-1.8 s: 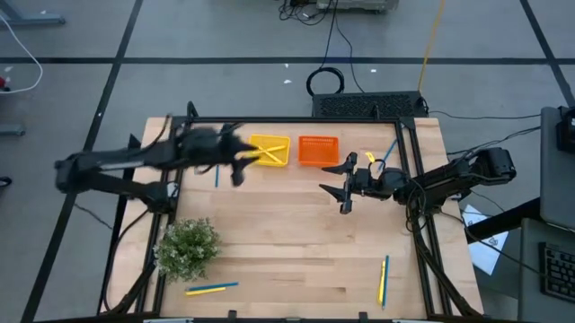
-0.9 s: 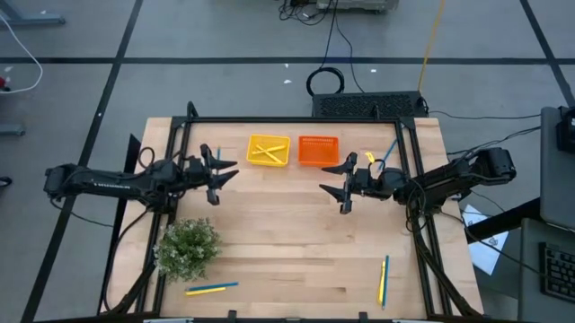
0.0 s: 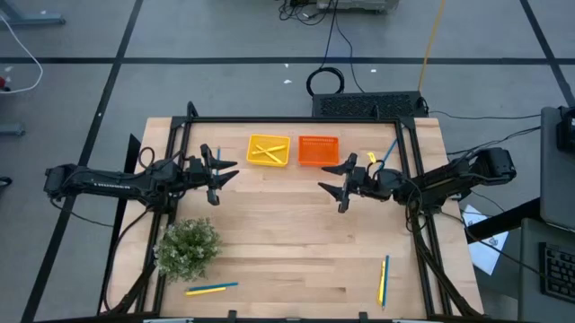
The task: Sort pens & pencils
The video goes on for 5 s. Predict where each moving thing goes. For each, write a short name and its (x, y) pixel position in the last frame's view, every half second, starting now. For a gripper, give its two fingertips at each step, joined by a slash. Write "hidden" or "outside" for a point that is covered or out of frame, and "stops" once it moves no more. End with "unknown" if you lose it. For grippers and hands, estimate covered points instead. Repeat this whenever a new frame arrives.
robot's right gripper: (318, 181)/(321, 168) (318, 182)/(321, 169) (321, 226)/(323, 213) (374, 279)/(385, 272) (384, 294)/(397, 290) (381, 294)/(391, 291) (383, 290)/(392, 287) (380, 287)/(389, 284) (377, 288)/(384, 285) (379, 285)/(380, 284) (330, 235)/(331, 234)

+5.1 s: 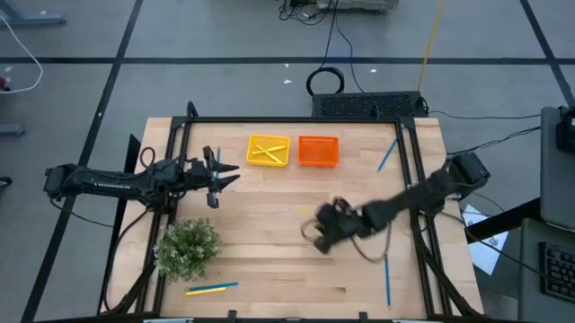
yellow pencil: hidden (280, 183) (280, 180) (274, 184) (274, 186) (273, 184) (267, 179) (244, 172) (242, 172) (247, 171) (261, 153)
robot's left gripper: (239, 168)/(240, 175) (244, 170)/(245, 178) (257, 173)/(257, 180) (274, 179)/(274, 186) (281, 175)/(282, 188) (281, 181)/(281, 183) (272, 173)/(272, 175) (246, 167)/(247, 169) (247, 168)/(248, 170) (253, 165)/(253, 167) (271, 139)/(272, 140)
robot's right gripper: (314, 224)/(315, 223) (279, 189)/(279, 188) (282, 182)/(283, 180) (275, 187)/(275, 186) (275, 191)/(275, 189) (275, 190)/(275, 189) (279, 196)/(280, 184) (297, 187)/(300, 172) (317, 183)/(320, 167) stops

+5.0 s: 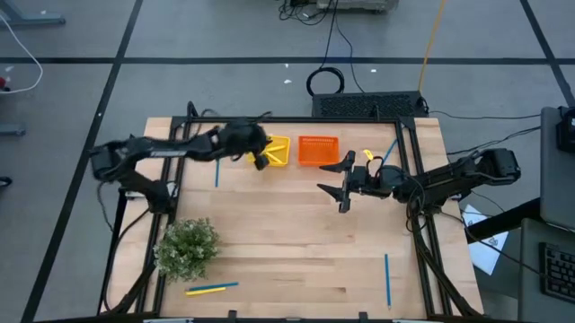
robot's left gripper: (271, 139)/(272, 140) (274, 142)/(275, 147) (261, 129)/(265, 138) (247, 162)/(248, 169) (239, 165)/(241, 172) (242, 168)/(243, 175) (269, 214)/(267, 223) (259, 290)/(254, 298) (238, 309)/(235, 317) (237, 305)/(234, 313) (235, 297)/(233, 305)

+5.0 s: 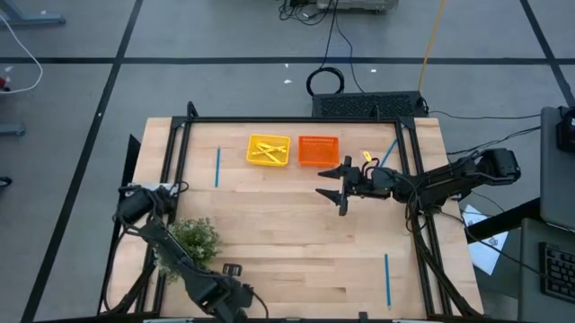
robot's left gripper: (235, 297)/(233, 305) (220, 297)/(219, 305) (213, 293)/(212, 301) (217, 290)/(217, 298) (216, 288)/(215, 296) (222, 277)/(221, 285) (238, 262)/(238, 269) (225, 281)/(226, 289) (223, 278)/(224, 286) (221, 273)/(222, 280) (222, 273)/(223, 280)

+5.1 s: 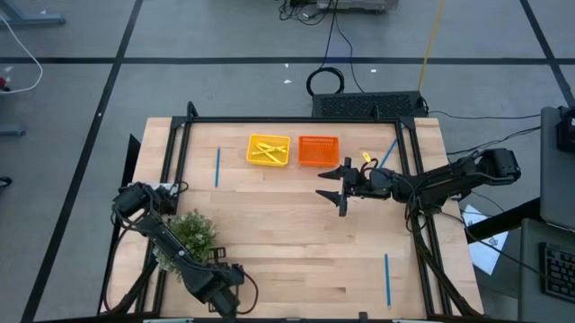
robot's left gripper: (225, 274)/(225, 282) (224, 278)/(224, 285) (223, 276)/(223, 284) (223, 278)/(223, 279) (232, 279)/(232, 279) (271, 234)/(271, 234) (276, 190)/(276, 191) (260, 246)/(260, 250) (245, 270)/(247, 282) (236, 268)/(239, 275) (235, 269)/(238, 276)

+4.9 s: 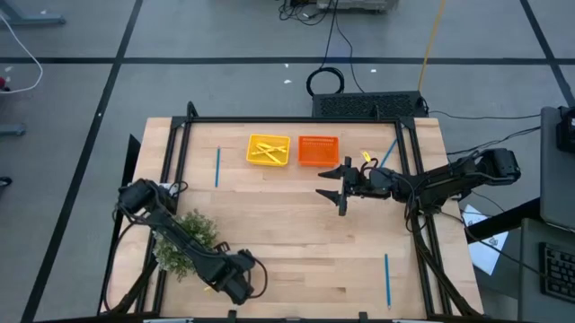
yellow pen: (222, 280) (221, 278) (221, 278) hidden (227, 276) (227, 276) (227, 276) (227, 276) (226, 271) (256, 241) (286, 212)
robot's left gripper: (235, 269)/(238, 276) (235, 270)/(237, 274) (237, 271)/(237, 271) (243, 271)/(243, 272) (244, 258)/(245, 264) (238, 259)/(242, 272) (238, 259)/(242, 271) (237, 261)/(240, 270) (239, 265)/(240, 267) (248, 257)/(248, 259) (273, 201)/(273, 201)

